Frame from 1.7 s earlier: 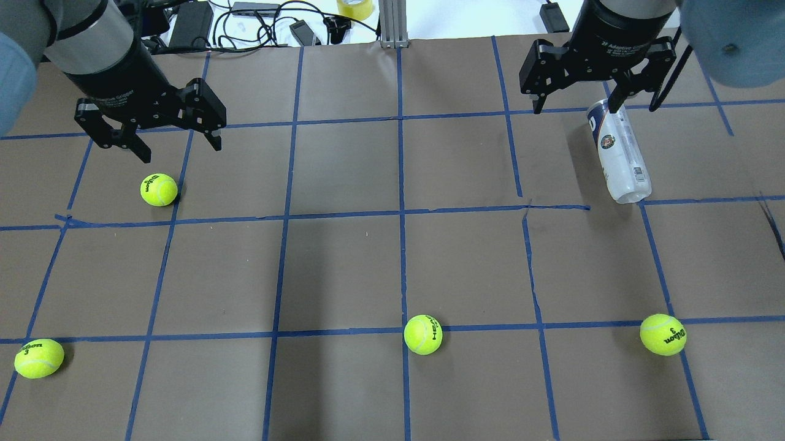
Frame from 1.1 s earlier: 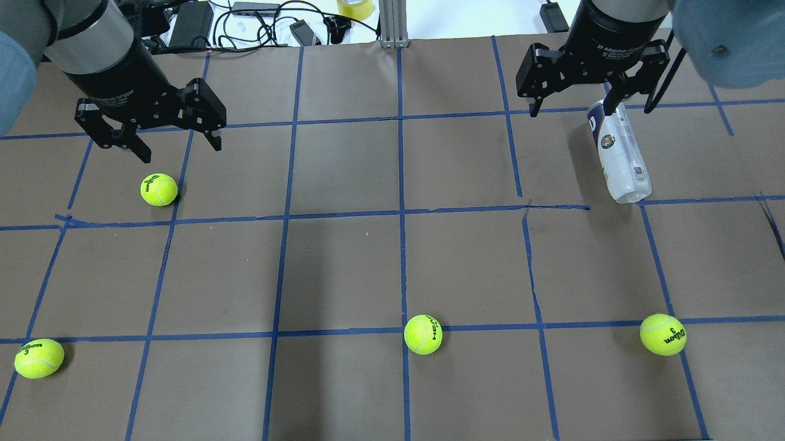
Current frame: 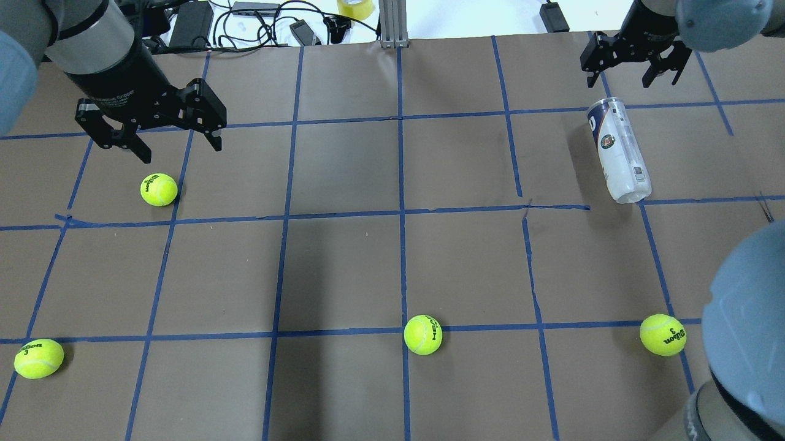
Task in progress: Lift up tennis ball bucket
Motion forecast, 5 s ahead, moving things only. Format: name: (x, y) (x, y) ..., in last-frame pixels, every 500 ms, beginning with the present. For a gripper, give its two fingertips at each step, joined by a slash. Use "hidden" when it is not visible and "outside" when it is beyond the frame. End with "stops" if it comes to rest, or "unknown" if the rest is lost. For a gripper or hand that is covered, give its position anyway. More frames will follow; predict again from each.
white and blue tennis ball can: (619, 151) (619, 151) (619, 151) (619, 146) (612, 130) (541, 142) (470, 154) (415, 168) (390, 185) (376, 193) (375, 196)
robot's right gripper: (594, 81)/(645, 81) (600, 98)/(644, 96) (593, 113)/(634, 110) (591, 116)/(627, 112) (581, 88)/(614, 83) (498, 103)/(522, 83) (400, 144)/(412, 112) (359, 186)/(362, 154) (337, 203)/(339, 170) (332, 206)/(334, 166) (346, 178)/(352, 136)

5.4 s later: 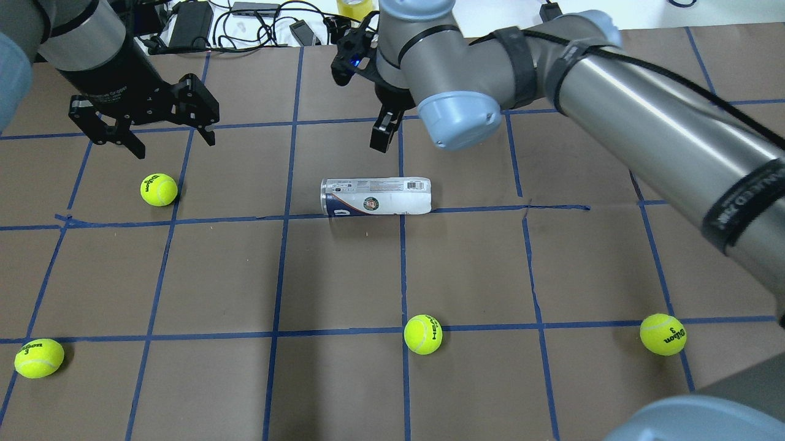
white and blue tennis ball can: (375, 196) (375, 196) (375, 196) (375, 196) (375, 196) (375, 196) (375, 196) (380, 196) (382, 188) (354, 163) (315, 129)
robot's left gripper: (147, 153)/(211, 141) (168, 151)/(226, 139) (241, 169)/(284, 155) (281, 178)/(317, 161) (303, 178)/(335, 158) (316, 183)/(346, 164) (330, 189)/(360, 168) (340, 195)/(367, 176) (351, 181)/(360, 173) (331, 128)/(334, 125) (303, 93)/(305, 91)
robot's right gripper: (384, 146)/(403, 106) (474, 115)/(516, 86) (525, 95)/(591, 82) (532, 98)/(600, 93) (536, 98)/(605, 93) (539, 97)/(609, 92) (541, 96)/(611, 91) (541, 95)/(612, 91) (543, 99)/(614, 94) (552, 116)/(623, 110) (553, 111)/(625, 104)

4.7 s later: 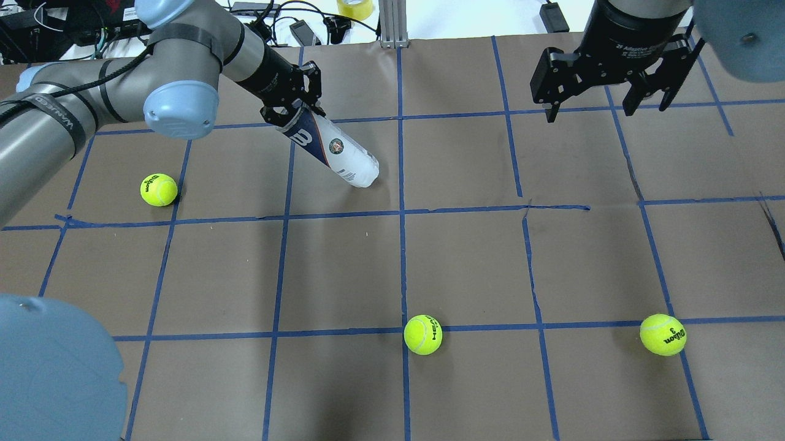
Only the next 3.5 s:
white and blue tennis ball can: (330, 146) (309, 121) (313, 120) (324, 130) stops
robot's left gripper: (318, 113)/(320, 111) (298, 84)/(300, 83) (312, 87)/(315, 87) (332, 104)/(335, 104) (325, 105)/(348, 105) (302, 89)/(352, 88) (228, 77)/(287, 72) (164, 119)/(227, 108)

